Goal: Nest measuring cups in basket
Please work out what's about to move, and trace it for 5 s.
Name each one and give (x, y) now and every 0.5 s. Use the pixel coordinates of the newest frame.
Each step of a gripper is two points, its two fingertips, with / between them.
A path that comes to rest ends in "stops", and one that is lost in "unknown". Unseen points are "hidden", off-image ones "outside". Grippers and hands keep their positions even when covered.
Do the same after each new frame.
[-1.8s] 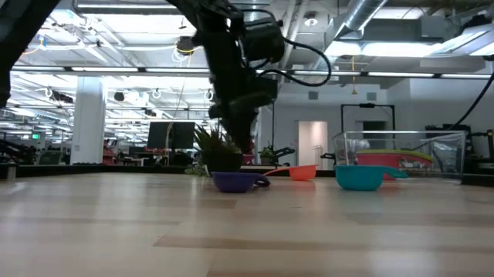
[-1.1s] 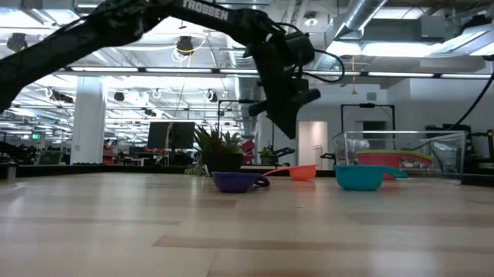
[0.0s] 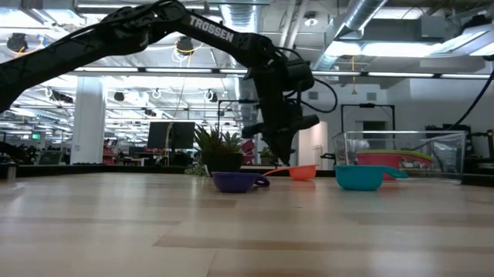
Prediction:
orange measuring cup: (299, 172) (298, 172) (301, 173) (308, 174) (311, 175) (313, 175) (311, 175) (301, 174) (292, 173) stops
robot's left gripper: (286, 163)/(286, 163) (286, 160)/(286, 160) (286, 172)/(286, 172) (292, 168)/(292, 168) (288, 152)/(288, 152) (318, 144)/(318, 144) (310, 159)/(310, 159) (292, 170)/(292, 170) (286, 173)/(286, 173) (287, 156)/(287, 156) (244, 61)/(244, 61)

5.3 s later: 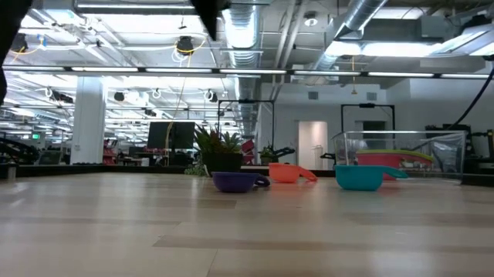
teal measuring cup: (364, 177) (364, 177) (364, 177) (364, 177) (364, 171) (362, 141) (361, 111) (363, 100) (370, 117) (378, 134) (383, 143)
robot's left gripper: (215, 41)/(215, 41) (136, 72)/(136, 72) (164, 51)/(164, 51) (171, 51)/(171, 51) (172, 51)/(172, 51) (171, 51)/(171, 51) (172, 51)/(172, 51) (159, 76)/(159, 76) (179, 63)/(179, 63) stops
robot's right gripper: outside (346, 42)/(346, 42) (368, 84)/(366, 87) (370, 130)/(368, 131) (370, 150)/(363, 153) (376, 186)/(365, 187) (349, 164)/(349, 164) (379, 84)/(379, 84) (380, 114)/(380, 114) (375, 141)/(375, 141) (381, 148)/(379, 147)

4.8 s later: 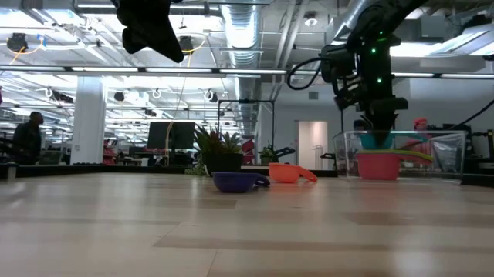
teal measuring cup: (382, 141) (384, 145) (386, 145) (386, 145) (385, 152) (384, 158) stops
robot's right gripper: (379, 147)/(378, 147) (384, 147)/(382, 146) (389, 147)/(388, 146) (389, 147)/(389, 145) (389, 147)/(388, 145) (388, 148)/(386, 144) (375, 123)/(374, 120) (383, 129)/(385, 129) (377, 139)/(377, 139) (380, 146)/(380, 146) (380, 148)/(381, 148)

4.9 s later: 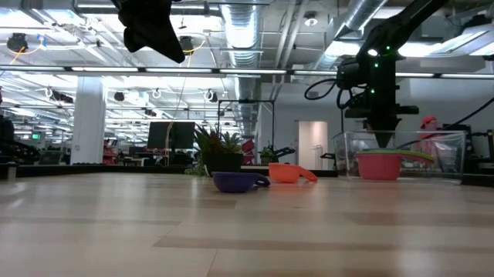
orange measuring cup: (289, 172) (289, 172) (289, 172) (289, 172) (289, 172) (289, 172) (289, 172) (289, 172) (306, 144) (327, 108) (349, 85)
robot's right gripper: (380, 147)/(380, 147) (387, 154)/(387, 154) (402, 154)/(403, 154) (385, 140)/(386, 140) (325, 102)/(326, 103) (292, 116)/(293, 121) (275, 154)/(275, 157) (279, 158)/(280, 159) (287, 182)/(287, 182) (304, 117)/(304, 117) (339, 85)/(340, 86)

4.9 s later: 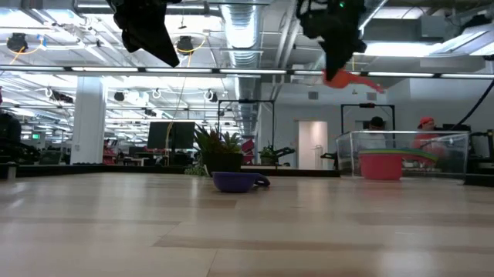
orange measuring cup: (344, 79) (365, 106) (387, 132) (387, 136) (387, 148) (387, 154) stops
robot's right gripper: (327, 81)/(327, 81) (380, 127)/(381, 127) (376, 138)/(376, 138) (379, 138)/(380, 138) (381, 139)/(384, 138) (373, 121)/(377, 121) (404, 133)/(409, 131) (402, 145)/(408, 143) (402, 146)/(408, 143) (397, 146)/(404, 144) (408, 155)/(415, 152)

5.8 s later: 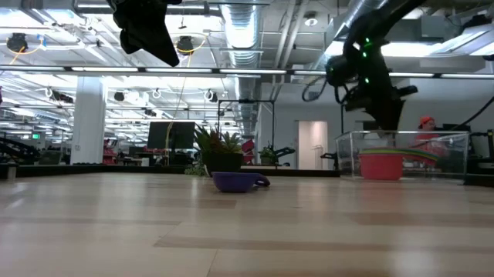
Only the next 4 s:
purple measuring cup: (239, 182) (239, 182) (239, 182) (239, 182) (239, 182) (239, 182) (239, 182) (238, 172) (265, 123)
robot's left gripper: (176, 65)/(176, 65) (176, 65)/(176, 65) (174, 64)/(174, 64) (167, 66)/(167, 66) (154, 39)/(154, 39) (147, 40)/(147, 40) stops
robot's right gripper: (389, 135)/(395, 133) (329, 98)/(334, 103) (291, 61)/(291, 70) (263, 71)/(257, 81) (227, 88)/(223, 94) (246, 152)/(240, 155) (248, 175)/(241, 174) (245, 196)/(240, 194) (254, 155)/(254, 155)

